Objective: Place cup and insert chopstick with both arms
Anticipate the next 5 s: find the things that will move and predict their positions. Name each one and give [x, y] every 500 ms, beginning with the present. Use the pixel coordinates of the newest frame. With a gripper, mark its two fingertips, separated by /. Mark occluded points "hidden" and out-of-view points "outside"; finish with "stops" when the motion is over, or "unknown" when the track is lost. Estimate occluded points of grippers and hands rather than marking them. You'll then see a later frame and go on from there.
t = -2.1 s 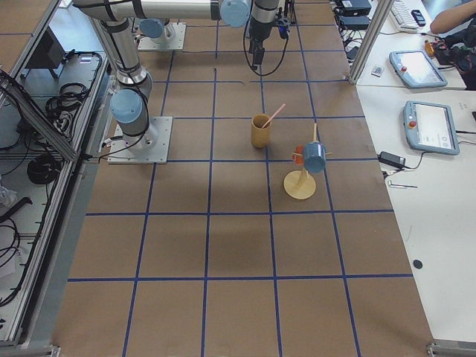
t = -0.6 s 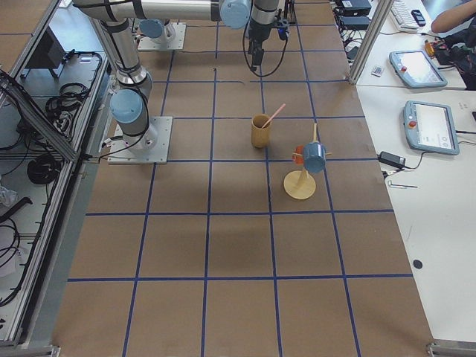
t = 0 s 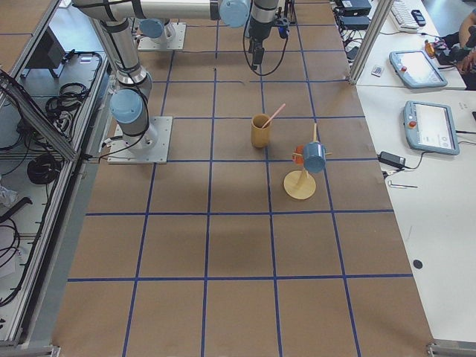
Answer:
pink chopstick: [269, 121] [269, 121] [269, 121] [269, 121] [269, 121] [269, 121] [269, 121] [269, 120] [269, 120] [268, 116] [273, 104]
light blue cup: hidden hidden hidden hidden [250, 24] [249, 24] hidden hidden hidden hidden [278, 71]
left gripper: outside outside outside outside [248, 16]/[248, 14] [248, 16]/[248, 14] [252, 22]/[252, 20] [259, 31]/[259, 28] [266, 39]/[266, 37] [274, 57]/[274, 55] [277, 62]/[277, 59]
right gripper: [254, 70]/[259, 64] [257, 72]/[262, 66] [264, 75]/[267, 69] [271, 95]/[273, 88] [277, 112]/[277, 106] [278, 113]/[278, 107] [279, 112]/[279, 108] [280, 111]/[280, 107] [281, 109]/[280, 107] [281, 104]/[280, 102] [286, 92]/[285, 90]

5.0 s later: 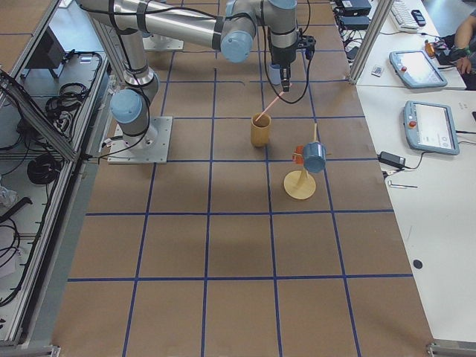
pink chopstick: [273, 103] [281, 88] [289, 73] [291, 59] [290, 55] [290, 51] [289, 47] [287, 50] [286, 60] [286, 67] [286, 67]
right gripper: [286, 91]/[286, 89] [294, 77]/[293, 75] [301, 62]/[300, 60] [301, 49]/[300, 47] [300, 44]/[300, 42] [299, 40]/[299, 38] [298, 36]/[298, 34] [296, 38]/[296, 36] [294, 41]/[296, 37] [291, 47]/[293, 41] [285, 56]/[286, 49]

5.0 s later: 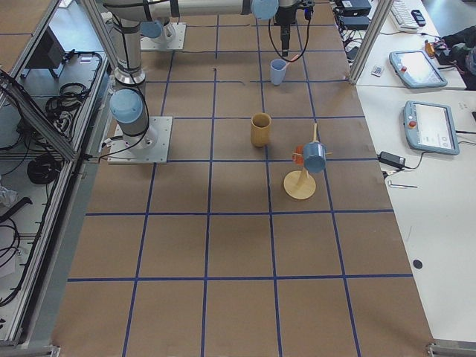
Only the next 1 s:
right gripper: [285, 57]/[286, 50] [276, 63]/[280, 57] [270, 68]/[275, 62]

